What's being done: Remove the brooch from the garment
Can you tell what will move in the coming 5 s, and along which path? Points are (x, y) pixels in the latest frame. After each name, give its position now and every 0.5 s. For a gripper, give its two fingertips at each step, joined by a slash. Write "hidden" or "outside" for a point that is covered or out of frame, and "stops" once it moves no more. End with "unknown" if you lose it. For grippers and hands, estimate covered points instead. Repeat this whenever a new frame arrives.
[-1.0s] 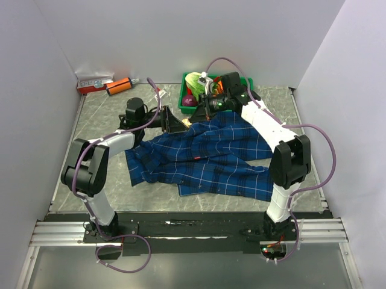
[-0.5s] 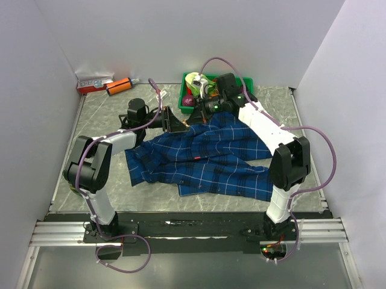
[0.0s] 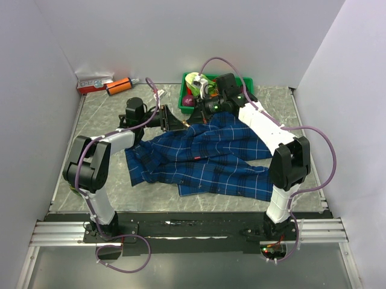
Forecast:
small gold and red brooch: (186, 124) (186, 123) (186, 121) hidden hidden (179, 148) (179, 148) (181, 151) (182, 152) hidden hidden
robot's left gripper: (186, 127)/(187, 127) (187, 127)/(187, 127) (188, 126)/(188, 126) (188, 126)/(188, 126) (185, 126)/(187, 127) (162, 120)/(170, 125) (163, 140)/(170, 140) (162, 152)/(171, 153) stops
robot's right gripper: (188, 123)/(188, 123) (188, 123)/(188, 123) (187, 122)/(187, 122) (184, 121)/(184, 121) (181, 121)/(181, 121) (181, 123)/(181, 123) (182, 141)/(183, 141) (189, 156)/(190, 155) (179, 154)/(184, 145) (179, 157)/(183, 151) (182, 148)/(182, 148)

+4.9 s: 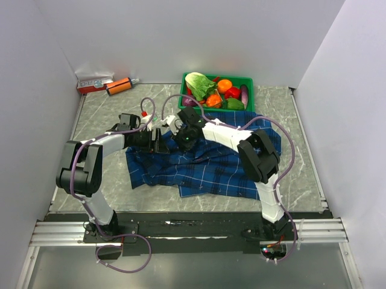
small gold and red brooch: hidden (182, 149) (180, 139) (178, 139) (177, 138) (176, 136) (153, 128) hidden hidden hidden hidden
robot's left gripper: (160, 152)/(169, 152) (161, 151)/(170, 151) (165, 142)/(171, 145) (170, 138)/(173, 140) (174, 140)/(175, 140) (174, 139)/(174, 139) (151, 131)/(151, 131) (127, 127)/(127, 127) (123, 125)/(123, 125) (126, 127)/(126, 127) (124, 131)/(126, 133)
robot's right gripper: (181, 150)/(181, 149) (183, 148)/(183, 148) (181, 138)/(181, 138) (178, 137)/(178, 137) (178, 136)/(178, 136) (177, 137)/(179, 133) (189, 129)/(199, 120) (194, 134)/(205, 125) (196, 136)/(207, 126) stops

